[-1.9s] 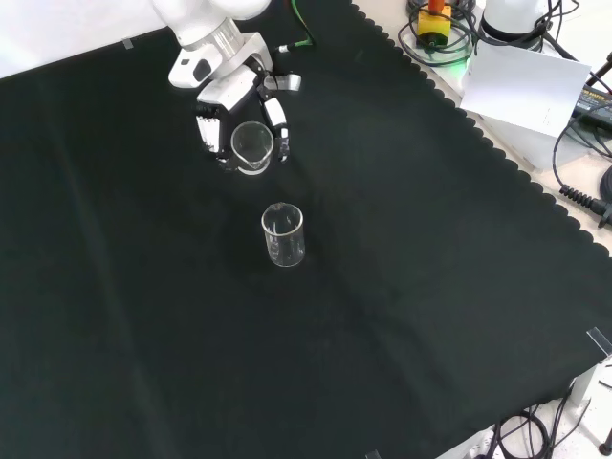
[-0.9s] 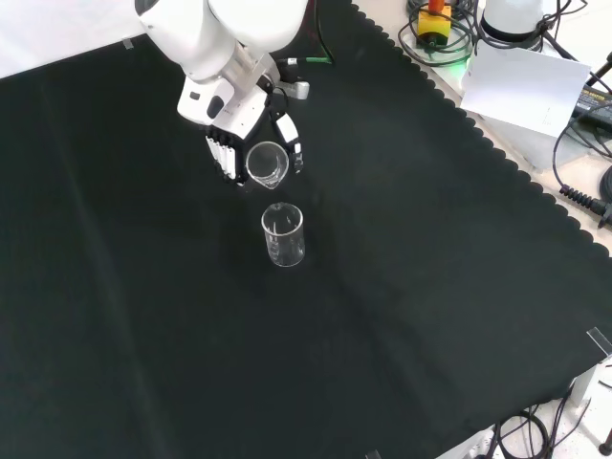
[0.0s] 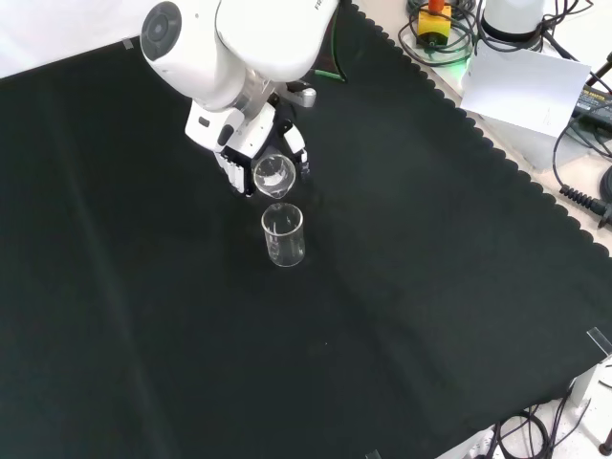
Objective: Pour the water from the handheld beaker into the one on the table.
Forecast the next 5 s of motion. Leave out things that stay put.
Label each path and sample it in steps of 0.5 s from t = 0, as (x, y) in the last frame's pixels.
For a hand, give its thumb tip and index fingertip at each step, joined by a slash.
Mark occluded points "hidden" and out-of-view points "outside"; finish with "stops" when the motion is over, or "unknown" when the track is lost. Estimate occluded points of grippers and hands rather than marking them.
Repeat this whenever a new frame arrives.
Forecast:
clear glass beaker: (273, 172) (276, 175) (279, 176) (281, 176) (281, 177) (280, 176) (281, 176) (284, 178) stops
white five-fingered robot hand: (305, 177)/(251, 195) (308, 176)/(254, 199) (311, 176)/(257, 201) (312, 176)/(257, 202) (313, 177)/(257, 203) (312, 175)/(256, 202) (312, 176)/(257, 203) (315, 177)/(260, 206) stops

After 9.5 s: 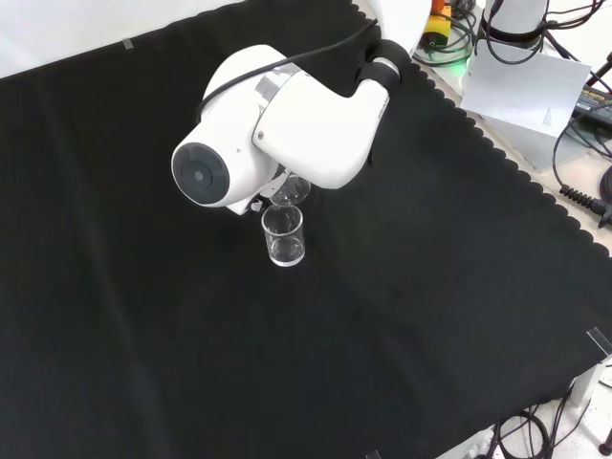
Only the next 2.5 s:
clear glass beaker: (291, 179) (287, 179) (283, 175) (274, 171) (264, 166) (260, 164)
white five-fingered robot hand: (319, 176)/(262, 210) (318, 176)/(260, 207) (315, 174)/(257, 202) (306, 172)/(250, 194) (296, 170)/(241, 188) (293, 171)/(238, 187)

